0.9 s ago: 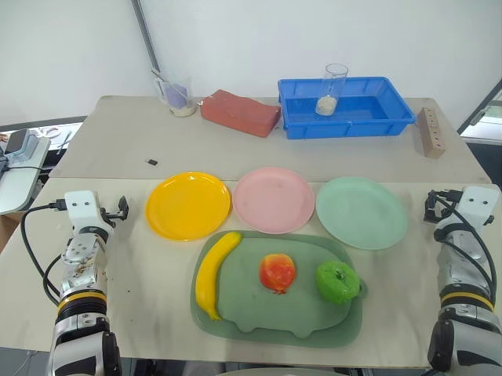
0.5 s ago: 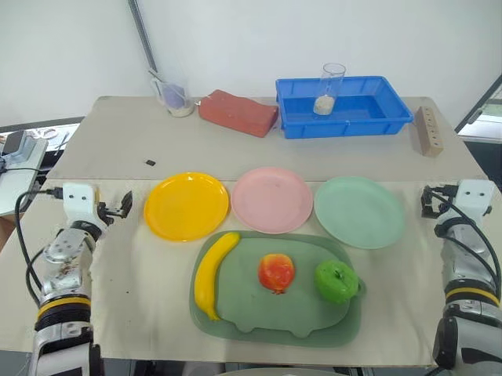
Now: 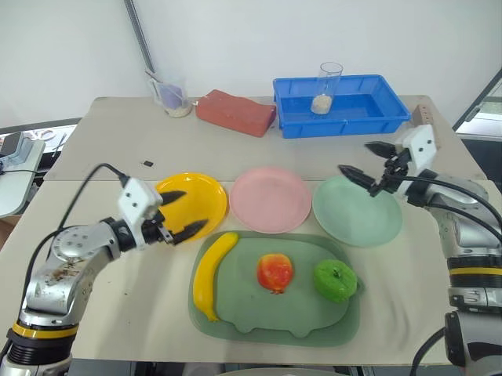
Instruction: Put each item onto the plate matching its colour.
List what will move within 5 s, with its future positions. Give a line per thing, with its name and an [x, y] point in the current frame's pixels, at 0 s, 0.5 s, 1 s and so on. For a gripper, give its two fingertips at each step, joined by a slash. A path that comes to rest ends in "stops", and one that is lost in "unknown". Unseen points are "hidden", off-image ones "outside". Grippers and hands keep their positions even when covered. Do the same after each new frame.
yellow banana: [210, 272] [210, 272] [213, 272] [186, 212] [180, 200] stops
red pomegranate: [278, 273] [278, 273] [278, 273] [278, 273] [278, 273] [278, 273] [278, 273] [276, 268] [274, 263] [268, 198] [261, 183]
left gripper: [209, 220]/[187, 193] [231, 261]/[209, 237] [231, 261]/[219, 248] [198, 204]/[185, 194] [195, 191]/[175, 178] [226, 237]/[221, 207] [264, 284]/[270, 240] [266, 280]/[271, 243] [267, 277]/[271, 246] [269, 210]/[262, 186] [272, 196]/[263, 165]
right gripper: [338, 165]/[364, 144] [275, 227]/[281, 187] [270, 238]/[273, 197] [269, 232]/[275, 190] [256, 204]/[269, 164] [283, 234]/[290, 193] [307, 265]/[311, 222] [308, 266]/[312, 223] [308, 266]/[313, 223] [301, 228]/[313, 191] [303, 217]/[319, 183]

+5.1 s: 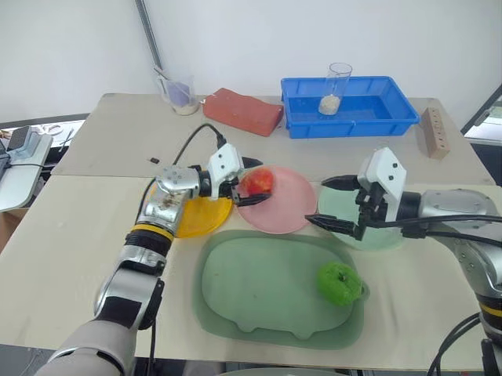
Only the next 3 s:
green apple: [338, 283] [338, 283] [336, 280] [337, 259] [362, 199] stops
left gripper: [271, 195]/[263, 163] [254, 270]/[268, 225] [257, 282]/[271, 234] [262, 273]/[275, 226] [293, 210]/[285, 167] [275, 205]/[265, 166] [136, 184]/[93, 177]
right gripper: [304, 216]/[321, 183] [334, 282]/[336, 241] [334, 299]/[334, 258] [335, 273]/[340, 240] [351, 204]/[370, 189] [355, 195]/[380, 179] [423, 183]/[465, 179]

